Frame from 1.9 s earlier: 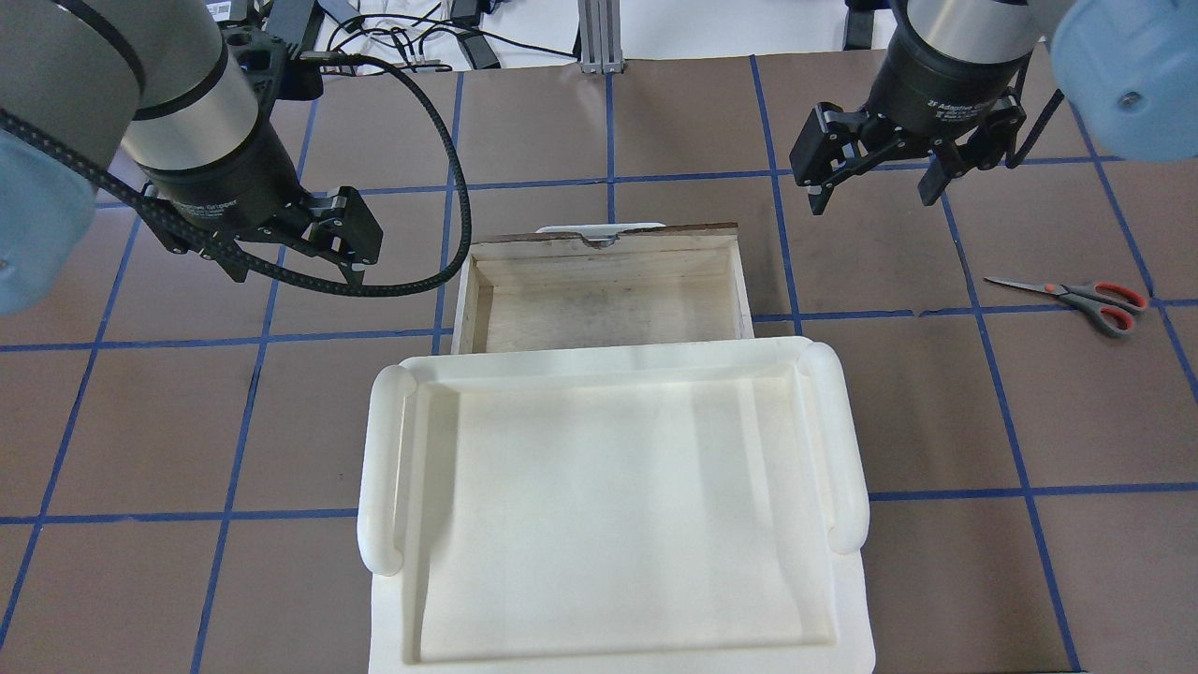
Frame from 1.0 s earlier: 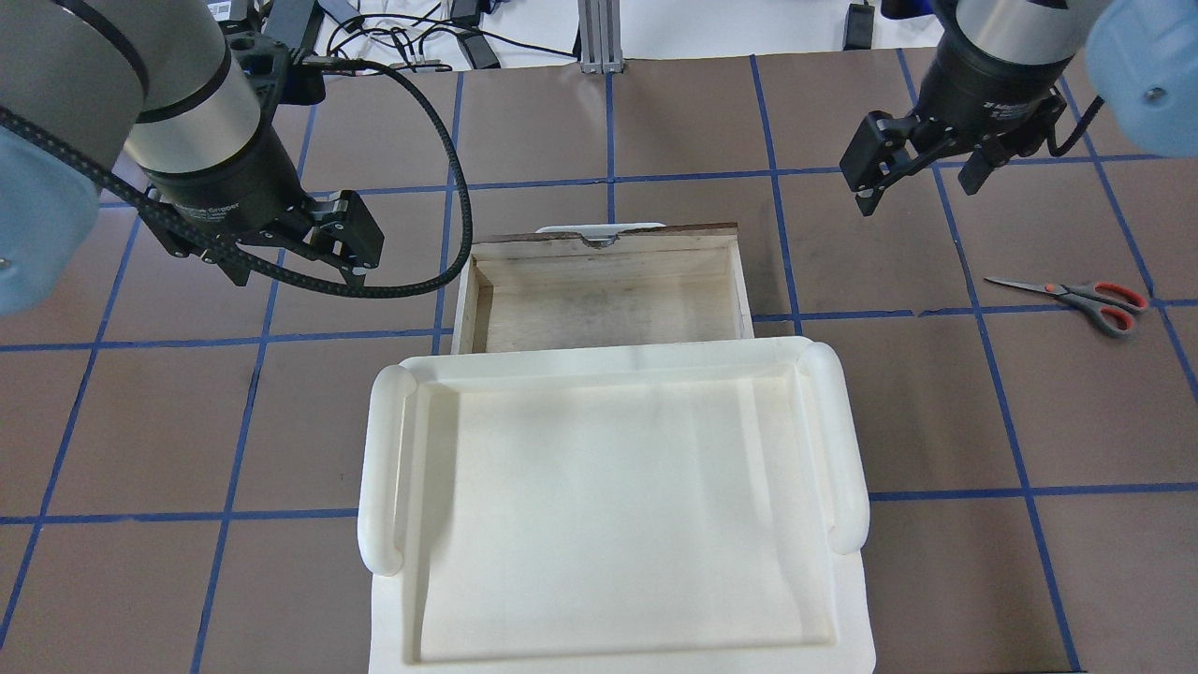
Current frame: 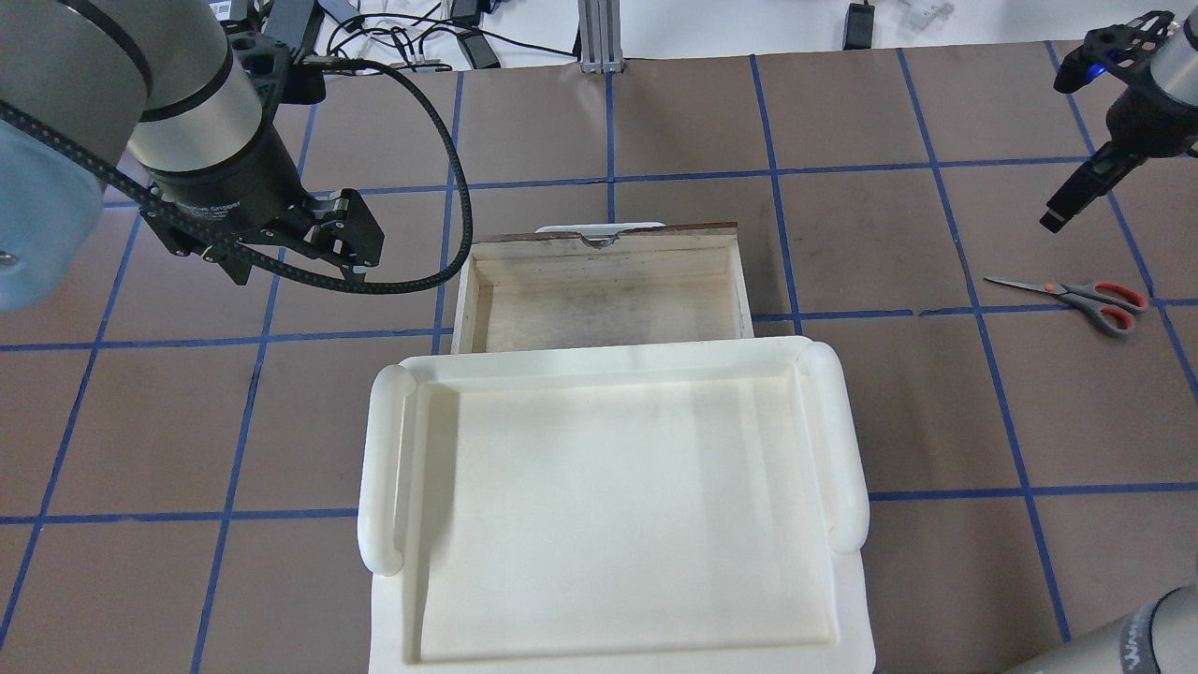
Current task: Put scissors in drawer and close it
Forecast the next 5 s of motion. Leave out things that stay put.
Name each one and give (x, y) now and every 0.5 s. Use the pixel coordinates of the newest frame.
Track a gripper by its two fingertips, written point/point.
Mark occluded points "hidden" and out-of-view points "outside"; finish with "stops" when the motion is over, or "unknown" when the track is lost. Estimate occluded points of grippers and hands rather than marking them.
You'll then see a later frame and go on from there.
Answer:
scissors with red and grey handles: (1076, 301) (1076, 301) (1076, 301) (1076, 301) (1076, 301) (1076, 301) (1098, 274) (1114, 236) (960, 192) (814, 161) (716, 214)
left gripper: (242, 281)/(356, 283) (260, 252)/(373, 253) (279, 223)/(389, 224) (284, 214)/(395, 214) (285, 212)/(395, 212) (287, 214)/(396, 214) (287, 213)/(395, 213) (284, 210)/(393, 210) (279, 211)/(390, 211) stops
right gripper: (1048, 228)/(1086, 197) (1063, 263)/(1094, 235) (1079, 298)/(1103, 273) (1080, 312)/(1099, 286) (1078, 321)/(1097, 290) (1081, 312)/(1093, 292) (1103, 282)/(1111, 266) (1118, 246)/(1125, 229) (967, 203)/(970, 186) (824, 174)/(822, 155) (726, 229)/(723, 209)

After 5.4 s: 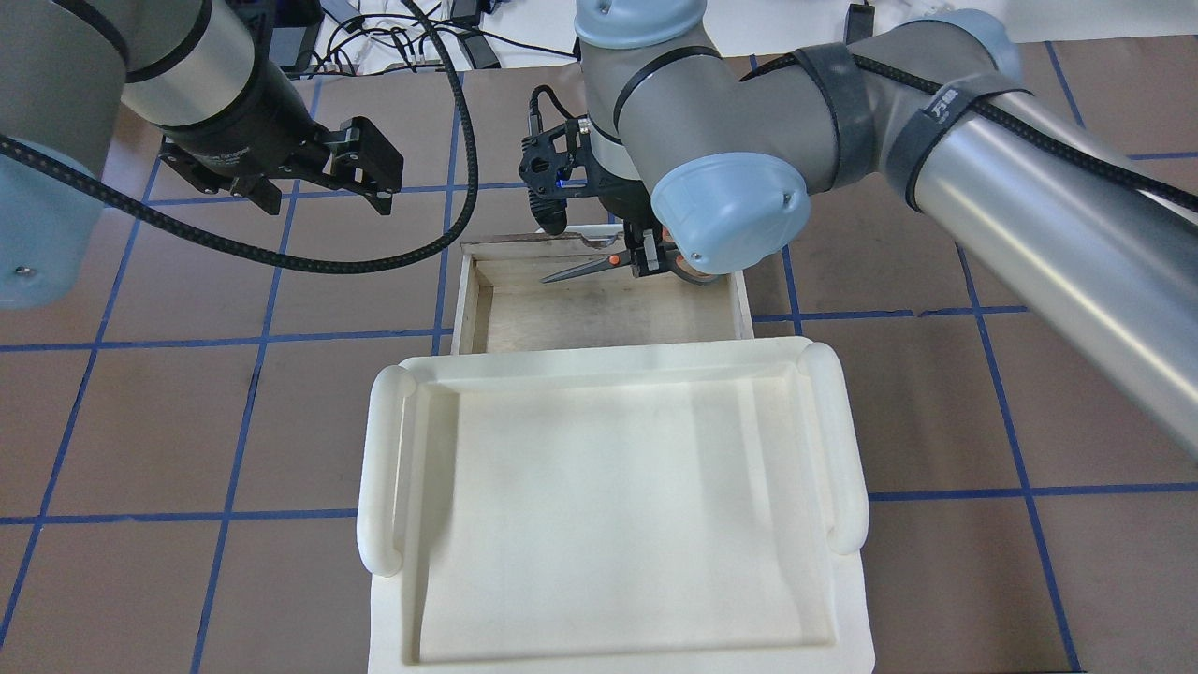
scissors with red and grey handles: (636, 257) (631, 285) (616, 300) (603, 313) (606, 322) (609, 330) stops
left gripper: (271, 212)/(384, 212) (271, 212)/(384, 212) (271, 212)/(384, 212) (271, 211)/(384, 211) (271, 207)/(384, 207) (271, 204)/(384, 203) (302, 198)/(411, 194) (368, 188)/(469, 181) (434, 179)/(528, 167) (481, 169)/(568, 156) (518, 160)/(600, 146)
right gripper: (648, 273)/(644, 253) (646, 300)/(642, 280) (627, 317)/(623, 297) (610, 331)/(606, 310) (609, 339)/(605, 315) (607, 346)/(603, 319) (621, 337)/(622, 306) (654, 310)/(663, 272) (686, 282)/(704, 237) (727, 256)/(773, 218) (772, 232)/(855, 206)

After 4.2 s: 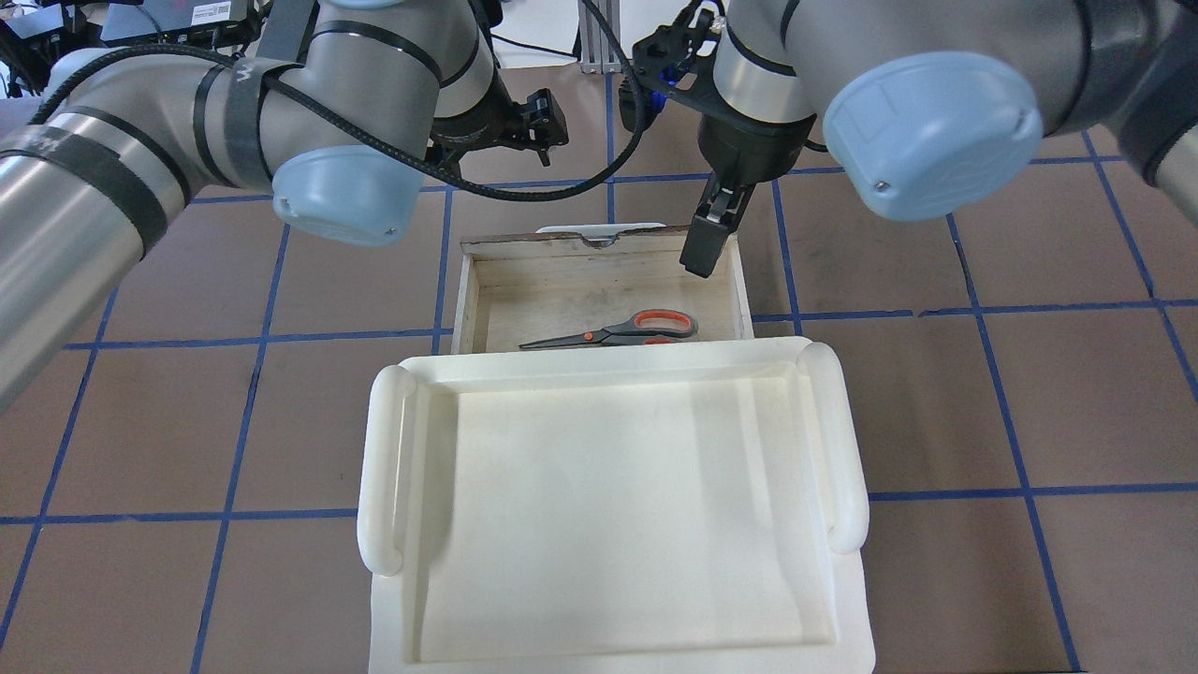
scissors with red and grey handles: (610, 335) (610, 335) (610, 335) (610, 335) (610, 335) (610, 335) (610, 335) (610, 338) (610, 343) (610, 353) (610, 363)
wooden drawer with white handle: (603, 303) (603, 303) (603, 303) (603, 303) (603, 303) (603, 303) (603, 303) (602, 306) (601, 311) (601, 319) (601, 327)
left gripper: (455, 176)/(547, 163) (492, 166)/(578, 153) (530, 156)/(610, 143) (555, 174)/(630, 162) (567, 216)/(639, 205) (570, 233)/(641, 226) (571, 239)/(642, 234) (570, 243)/(643, 237) (569, 247)/(645, 241) (569, 254)/(648, 248) (569, 260)/(651, 255)
right gripper: (696, 273)/(717, 227) (741, 249)/(799, 215) (786, 224)/(881, 203) (811, 214)/(924, 203) (814, 218)/(930, 214) (814, 226)/(929, 221) (814, 230)/(928, 223) stops

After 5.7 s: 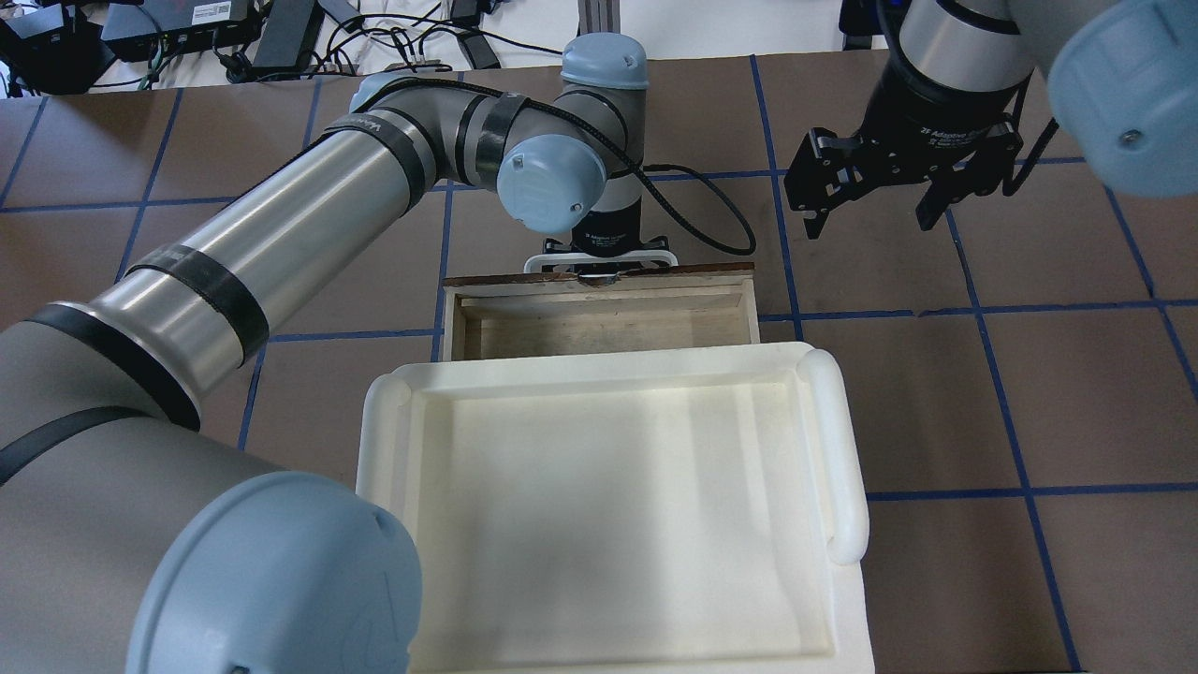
wooden drawer with white handle: (601, 343) (603, 351) (603, 359) (603, 362) (603, 365) (603, 367) (604, 419) hidden hidden hidden hidden
left gripper: (563, 271)/(650, 266) (568, 280)/(655, 280) (573, 284)/(661, 289) (575, 282)/(663, 289) (575, 279)/(663, 286) (575, 277)/(663, 283) (560, 327)/(653, 335) (549, 349)/(645, 353) (542, 343)/(637, 347) (534, 273)/(625, 283) (507, 232)/(607, 241)

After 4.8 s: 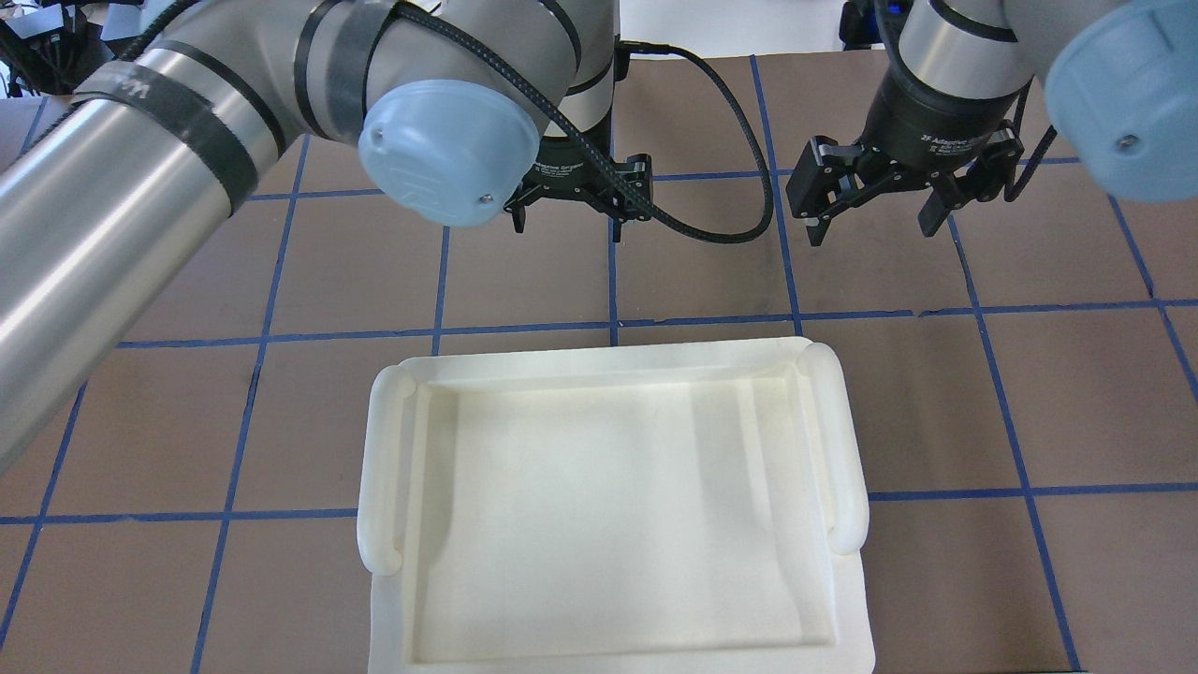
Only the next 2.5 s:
left gripper: (518, 232)/(616, 241) (480, 232)/(585, 240) (405, 235)/(515, 242) (325, 239)/(440, 244) (281, 224)/(394, 222) (254, 235)/(365, 230)

